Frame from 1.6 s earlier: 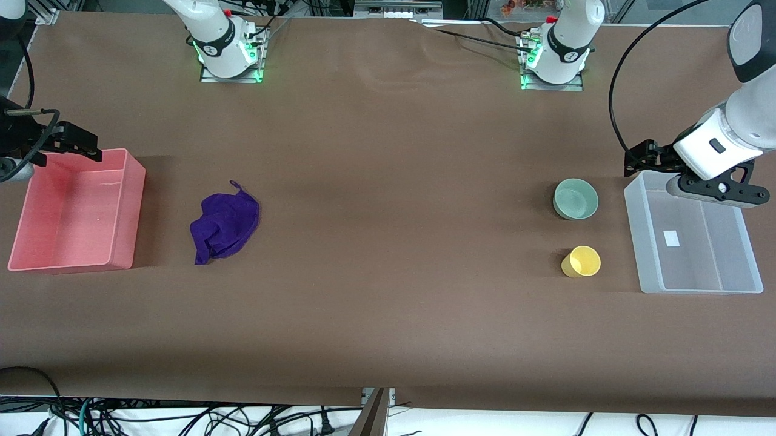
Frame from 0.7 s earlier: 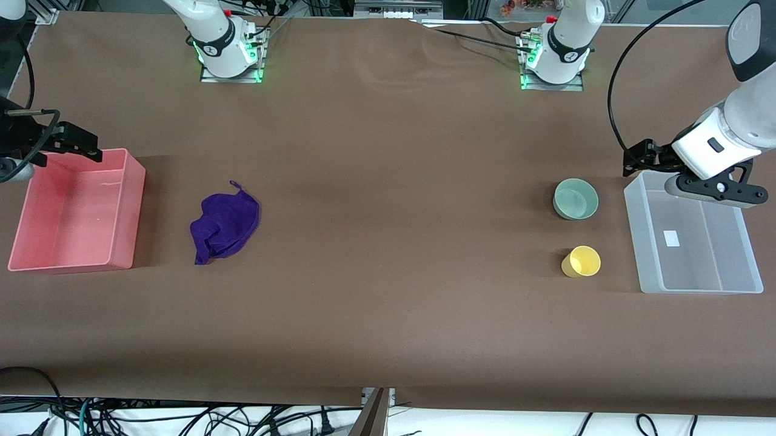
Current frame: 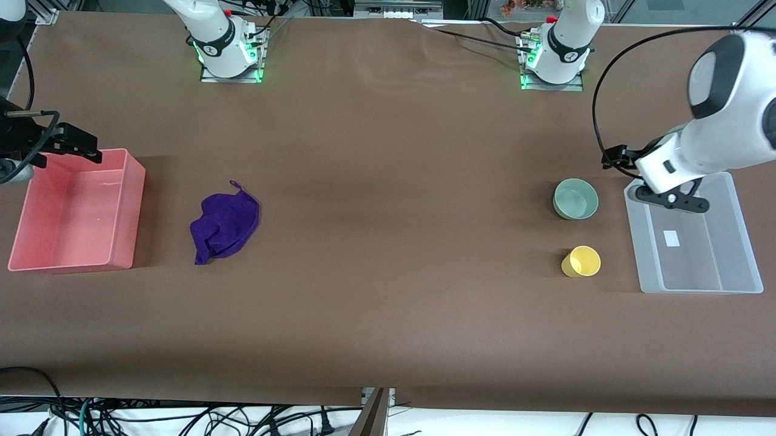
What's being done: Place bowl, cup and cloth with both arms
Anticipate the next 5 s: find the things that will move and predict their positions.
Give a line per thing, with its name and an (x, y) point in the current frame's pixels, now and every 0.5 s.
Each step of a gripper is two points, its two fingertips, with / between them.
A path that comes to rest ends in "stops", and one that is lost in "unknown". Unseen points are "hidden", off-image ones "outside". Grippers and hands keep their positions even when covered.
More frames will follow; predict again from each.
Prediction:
purple cloth: (224, 224) (224, 224) (224, 224) (224, 224) (224, 224) (212, 221) (184, 213) (155, 206) (114, 197) (62, 189) (80, 201)
green bowl: (576, 199) (575, 199) (574, 199) (572, 198) (575, 196) (596, 194) (633, 195) (669, 196) (680, 204) (672, 218) (672, 218)
robot's left gripper: (607, 165)/(647, 174) (584, 191)/(618, 203) (587, 202)/(616, 218) (577, 206)/(594, 217) (587, 211)/(588, 212) (616, 201)/(617, 202) (674, 194)/(675, 195) (702, 196)/(703, 196) (694, 225)/(695, 226) (686, 225)/(699, 234) (699, 214)/(731, 238)
robot's right gripper: (47, 163)/(98, 158) (51, 173)/(101, 168) (113, 208)/(154, 203) (153, 221)/(189, 216) (184, 235)/(216, 232) (204, 233)/(226, 231) (206, 232)/(208, 232) (154, 202)/(156, 202) (81, 184)/(83, 184) (39, 178)/(42, 177) (61, 192)/(63, 191)

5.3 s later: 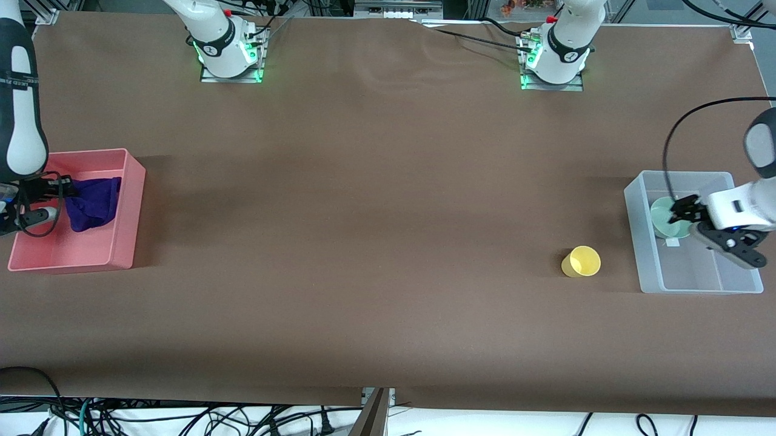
yellow cup: (581, 262) (581, 262) (590, 256) (599, 250) (630, 234) (691, 207) (675, 208) stops
robot's left gripper: (671, 221)/(707, 243) (587, 252)/(621, 261) (579, 266)/(603, 270) (590, 262)/(592, 263) (645, 231)/(646, 231) (712, 208)/(713, 208) (687, 212)/(688, 213) (677, 212)/(688, 217) (690, 192)/(727, 207) (651, 178)/(694, 191) (635, 167)/(681, 179)
robot's right gripper: (74, 194)/(76, 193) (82, 203)/(84, 202) (86, 210)/(94, 207) (35, 211)/(69, 199) (41, 201)/(82, 191) (93, 174)/(138, 168) (65, 165)/(117, 161) (44, 150)/(97, 148) stops

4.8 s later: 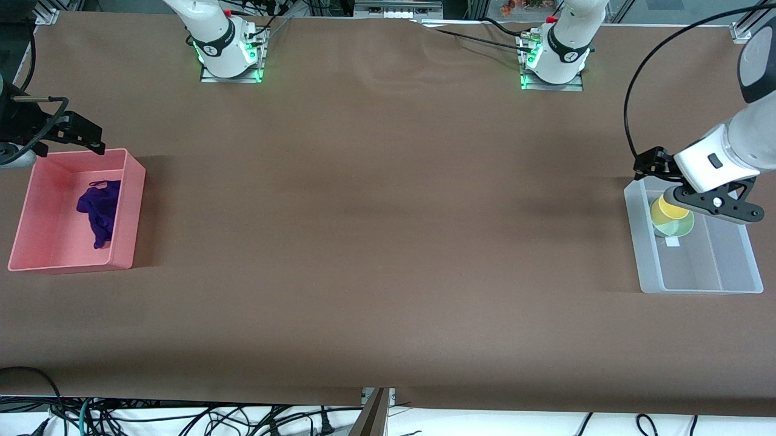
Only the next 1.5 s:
robot's left gripper: (639, 175)/(685, 188) (641, 160)/(689, 169) (625, 157)/(670, 159) (623, 153)/(668, 154)

